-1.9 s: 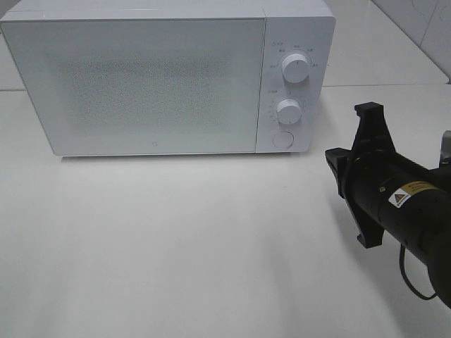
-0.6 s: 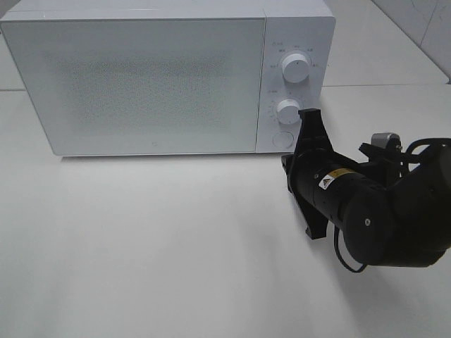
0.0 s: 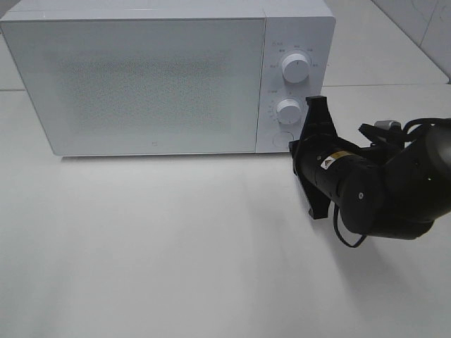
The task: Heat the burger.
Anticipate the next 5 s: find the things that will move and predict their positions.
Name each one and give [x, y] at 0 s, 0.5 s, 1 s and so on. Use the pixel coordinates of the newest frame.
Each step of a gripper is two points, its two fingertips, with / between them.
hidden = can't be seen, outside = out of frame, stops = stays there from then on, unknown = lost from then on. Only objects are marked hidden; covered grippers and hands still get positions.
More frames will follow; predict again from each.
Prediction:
white microwave door: [141, 87] [141, 87] [141, 87] [141, 89] [140, 93] [132, 105] [95, 142] [67, 162] [62, 164] stops
right gripper: [291, 144]/[292, 150] [289, 140]/[290, 146] [285, 139]/[286, 144] [283, 138]/[284, 143] [282, 137]/[283, 142] [281, 136]/[282, 141] [281, 133]/[282, 138] [280, 129]/[282, 135] [271, 145]/[274, 150] [263, 168]/[268, 172] [270, 168]/[276, 172]

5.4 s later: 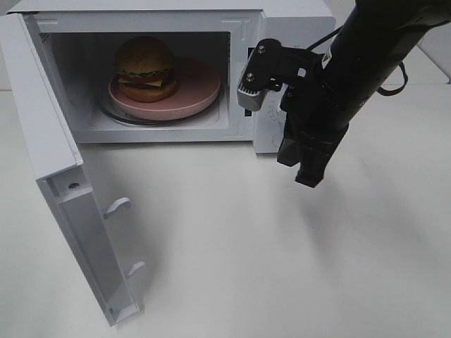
pink plate: [165, 89] [165, 89] [165, 89] [165, 89] [165, 89] [165, 89] [165, 89] [166, 90] [168, 92] [171, 93] [170, 99]
burger: [146, 69] [146, 69] [146, 69] [146, 69] [146, 69] [146, 69] [146, 69] [148, 69] [151, 70] [154, 70] [150, 79]
right gripper: [280, 159]/[289, 163] [289, 146]/[295, 150] [267, 130]/[280, 135] [240, 133]/[257, 140] [220, 133]/[233, 144] [207, 124]/[216, 142] [194, 116]/[198, 139] [188, 113]/[190, 135] [186, 114]/[188, 130] [185, 115]/[187, 125] [190, 122]/[191, 130]

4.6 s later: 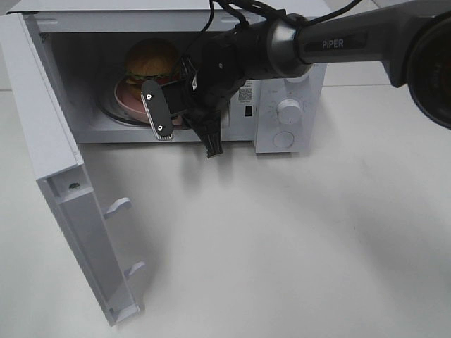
pink plate: [171, 94] [170, 101] [170, 108] [172, 113] [190, 122] [210, 123] [239, 122] [294, 125] [369, 126] [420, 123] [443, 117]
burger: [154, 71] [149, 81] [145, 90] [145, 93] [162, 100] [180, 97] [207, 89] [260, 85] [333, 79] hidden hidden
right gripper: [186, 115]/[187, 125] [191, 124]/[193, 132] [196, 132]/[198, 140] [200, 139]/[202, 146] [222, 150]/[224, 158] [242, 157]/[243, 166] [270, 164]/[274, 175] [324, 172]/[331, 187] [392, 176]/[398, 196] outside outside

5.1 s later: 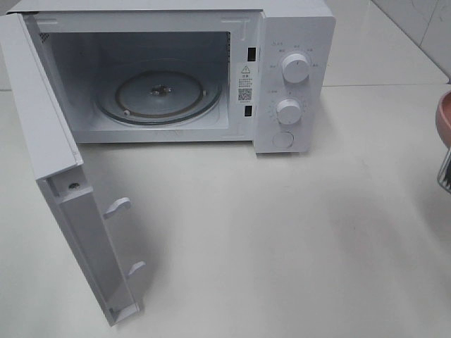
pink plate: [445, 118] hidden hidden hidden hidden [445, 278] [440, 258] [438, 247] stops
right gripper: outside outside outside [447, 255]/[440, 266] [442, 262]/[430, 274] [435, 268]/[412, 283] [424, 251]/[396, 265] [435, 242]/[416, 252] outside outside outside

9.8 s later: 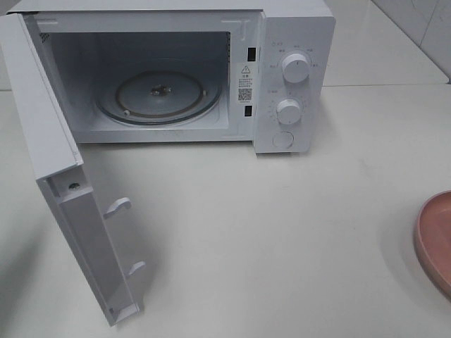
white microwave door: [62, 164] [62, 164] [97, 144] [134, 113] [141, 89] stops
left gripper: outside [1, 130]/[2, 137] [61, 120]/[64, 129] [103, 97]/[106, 105] [151, 70]/[154, 77] [178, 63]/[182, 71] [198, 54]/[201, 62] [204, 74]/[209, 80] [195, 151]/[201, 157] [144, 202]/[151, 207] [60, 203]/[66, 205]

